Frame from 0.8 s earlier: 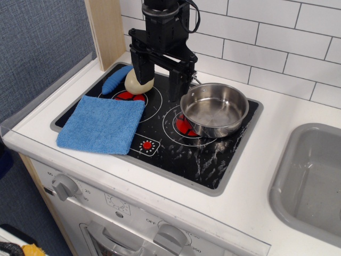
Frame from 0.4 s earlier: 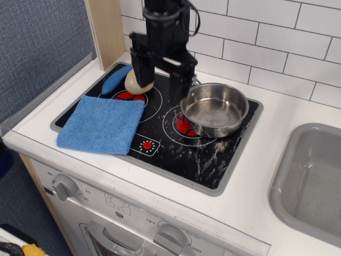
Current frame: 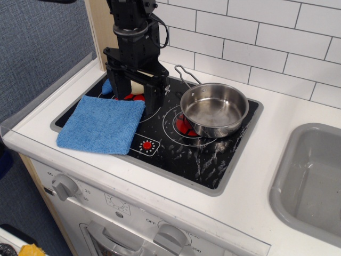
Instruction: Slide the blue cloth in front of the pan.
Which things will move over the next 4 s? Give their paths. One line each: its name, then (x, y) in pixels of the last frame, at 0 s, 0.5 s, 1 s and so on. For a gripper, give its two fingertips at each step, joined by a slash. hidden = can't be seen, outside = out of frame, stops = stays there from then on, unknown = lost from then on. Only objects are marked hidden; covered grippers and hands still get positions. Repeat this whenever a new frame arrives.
blue cloth: (102, 125) (102, 125) (102, 125) (103, 123) (104, 121) (153, 133) (186, 145) (194, 156) (199, 163)
silver metal pan: (214, 109) (214, 109) (214, 109) (214, 109) (214, 109) (234, 106) (247, 105) stops
black robot gripper: (121, 98)/(152, 114) (108, 102)/(138, 117) (94, 107)/(123, 120) (91, 109)/(119, 122) (94, 110)/(121, 123) (145, 119)/(173, 136) (176, 125)/(205, 145) (177, 128)/(209, 147) (175, 125)/(209, 144)

